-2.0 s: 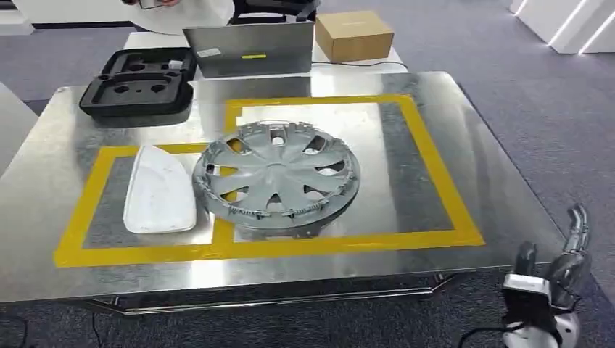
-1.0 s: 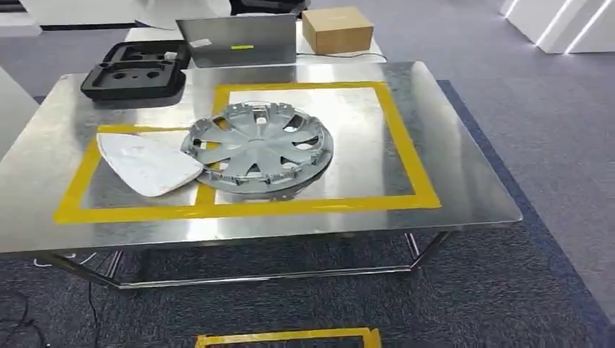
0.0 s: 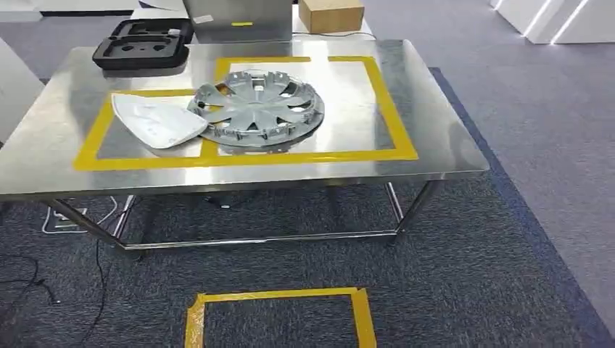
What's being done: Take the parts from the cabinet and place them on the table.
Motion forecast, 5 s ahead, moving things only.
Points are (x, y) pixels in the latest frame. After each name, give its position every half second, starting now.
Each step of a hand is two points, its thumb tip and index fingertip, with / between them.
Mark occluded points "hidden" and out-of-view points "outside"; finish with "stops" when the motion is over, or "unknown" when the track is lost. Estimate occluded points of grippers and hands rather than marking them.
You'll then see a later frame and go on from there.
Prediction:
white plastic mirror cover: (158, 121) (162, 109) (167, 96) (171, 84) (198, 67) (242, 57) (310, 56) (387, 59) (466, 63) (545, 79) (609, 102)
human hand: outside outside outside outside outside outside outside outside (184, 130)/(180, 139) (241, 120)/(235, 128) (316, 115)/(309, 123)

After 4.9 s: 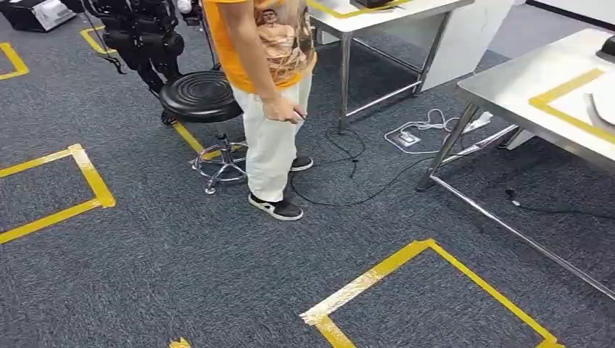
human hand: (304, 113)/(297, 122) (367, 119)/(359, 128) (435, 128)/(428, 136) (515, 152)/(505, 158) (589, 179)/(576, 185) outside outside outside outside outside outside

